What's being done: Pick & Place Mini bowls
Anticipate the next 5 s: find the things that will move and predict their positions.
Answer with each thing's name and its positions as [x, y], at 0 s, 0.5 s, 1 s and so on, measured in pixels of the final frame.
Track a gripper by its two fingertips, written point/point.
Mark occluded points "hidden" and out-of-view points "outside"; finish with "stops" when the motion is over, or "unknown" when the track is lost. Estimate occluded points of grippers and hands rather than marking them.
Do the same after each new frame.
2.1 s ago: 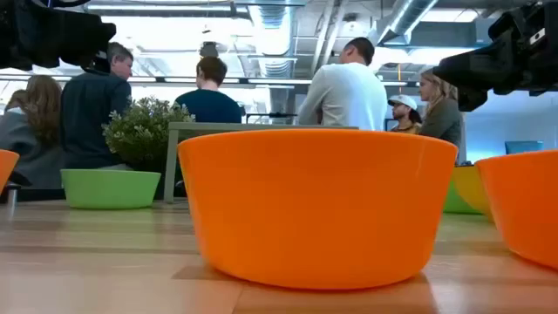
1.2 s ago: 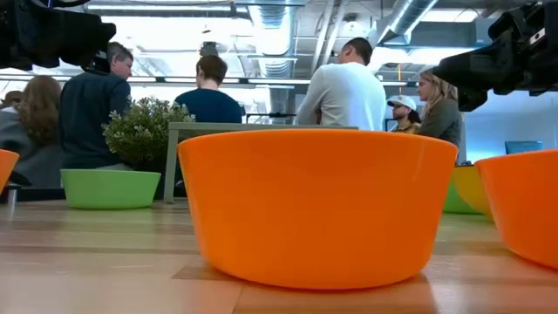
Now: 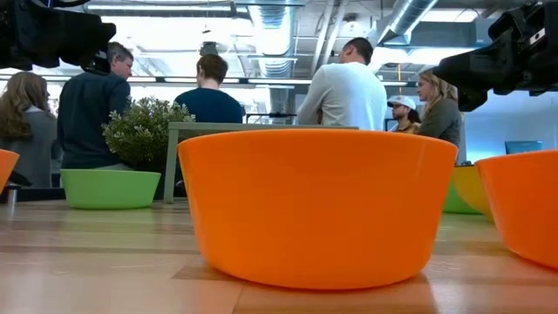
green plastic bowl: [111, 188] [111, 188] [111, 188] [111, 188] [111, 188] [111, 188] [111, 188] [111, 188] [123, 170] [153, 125] [203, 77]
robot's left gripper: [114, 30]/[101, 24] [114, 29]/[100, 23] [114, 27]/[101, 21] [113, 11]/outside [139, 33]/[132, 23] [161, 47]/[157, 38] [126, 137]/[123, 132] [120, 178]/[118, 179] [122, 179]/[122, 179] [153, 102]/[153, 102] [212, 56]/[212, 56]
robot's right gripper: [439, 65]/[433, 72] [439, 66]/[433, 72] [439, 66]/[433, 72] [438, 61]/[433, 69] [440, 16]/[436, 22] [382, 33]/[381, 38] [354, 46]/[353, 50] [350, 60]/[349, 67] [348, 83]/[347, 91] [347, 87]/[347, 95] [347, 87]/[347, 95]

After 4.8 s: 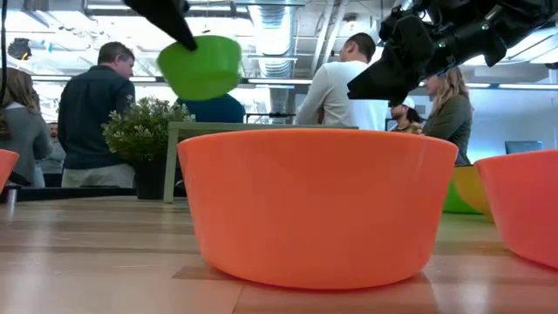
green plastic bowl: [200, 67] [208, 91] [209, 103] [208, 112] stops
robot's left gripper: [196, 50]/[196, 50] [213, 81]/[213, 81] [207, 99]/[207, 99] [207, 106]/[207, 106] [211, 106]/[211, 106] [224, 90]/[223, 91] [223, 77]/[219, 74] [233, 74]/[226, 72] outside [190, 49]/[182, 40] [192, 42]/[184, 33]
robot's right gripper: [347, 87]/[347, 95] [347, 87]/[347, 95] [347, 87]/[347, 95] [346, 86]/[346, 94] [345, 81]/[345, 90] [345, 82]/[345, 90] [352, 66]/[347, 77] [380, 37]/[365, 55] [409, 35]/[387, 58] [504, 107]/[464, 133] [537, 199]/[496, 210]

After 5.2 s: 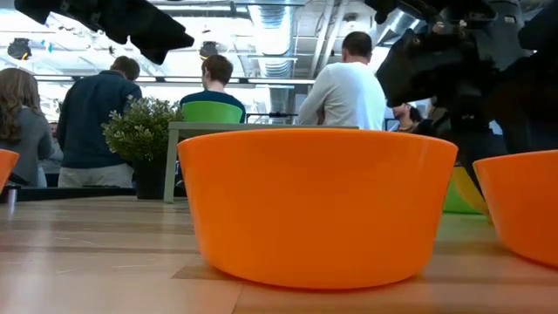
orange plastic bowl: [545, 208] [534, 160] [468, 51] [325, 61] [290, 87] [281, 108] [282, 110] [278, 113] stops
robot's right gripper: [532, 210]/[505, 216] [511, 174]/[509, 175] [405, 85]/[404, 85] [311, 65]/[311, 66] [300, 92]/[300, 92] [291, 114]/[291, 114] [292, 117]/[293, 117] [288, 120]/[290, 121] [284, 114]/[287, 116] [292, 66]/[294, 72] [322, 36]/[321, 43]

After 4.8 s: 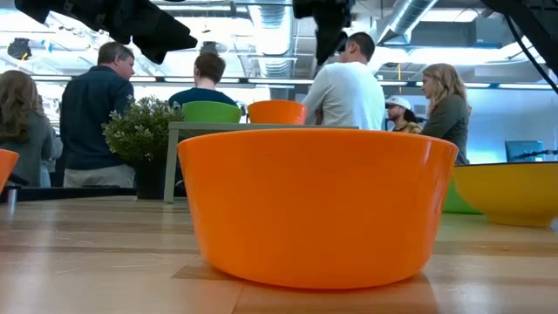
yellow bowl: [520, 194] [520, 194] [520, 194] [520, 194] [520, 194] [520, 194] [518, 195] [507, 189] [470, 163] [412, 123] [353, 84]
robot's right gripper: [318, 59]/[318, 65] [352, 7]/[351, 17] [454, 58]/[452, 67] [550, 124]/[554, 129] [544, 158]/[553, 163] [528, 179]/[538, 183] [530, 180]/[533, 181] [517, 175]/[517, 176] [474, 137]/[475, 137] [399, 79]/[399, 79] [372, 81]/[372, 81]

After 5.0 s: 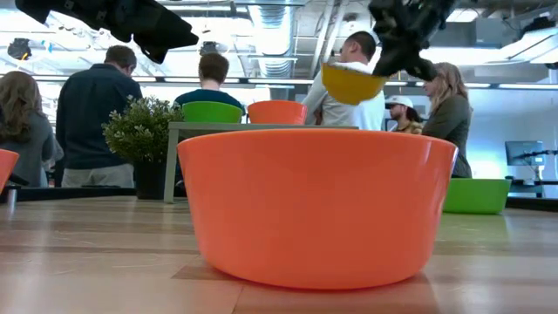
yellow bowl: [353, 84] [341, 100] [330, 113] [330, 113] stops
orange plastic bowl: [3, 173] [3, 173] [3, 173] [3, 173] [3, 173] [3, 173] [3, 173] [3, 173] [3, 173] [3, 173] [46, 150]
robot's left gripper: [197, 40]/[190, 31] [197, 39]/[191, 30] [197, 38]/[191, 29] [198, 38]/[191, 28] [198, 36]/[192, 27] [198, 36]/[192, 26] [198, 35]/[192, 25] [191, 31]/[184, 17] [161, 87]/[152, 75] [47, 152]/[24, 137] [15, 184]/outside
robot's right gripper: [372, 81]/[372, 81] [352, 101]/[352, 101] [346, 108]/[346, 108] [345, 115]/[347, 116] [343, 112]/[347, 117] [341, 76]/[346, 82] [364, 41]/[365, 49] [387, 33]/[382, 44] [374, 83]/[367, 92] [366, 104]/[359, 111] [366, 102]/[359, 110]

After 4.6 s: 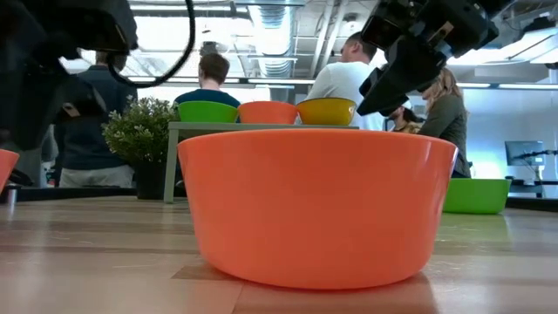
orange plastic bowl: [3, 173] [57, 144] [111, 115] [197, 72] [251, 66] [258, 90] [265, 99] [266, 104] stops
robot's left gripper: [33, 147]/[6, 131] [12, 190]/outside [90, 99]/[90, 99] [221, 57]/[221, 57] [234, 56]/[234, 56] [239, 79]/[239, 79] [246, 92]/[246, 92] [247, 91]/[249, 91] [249, 90]/[250, 90] [253, 87]/[253, 87] [252, 97]/[252, 97]

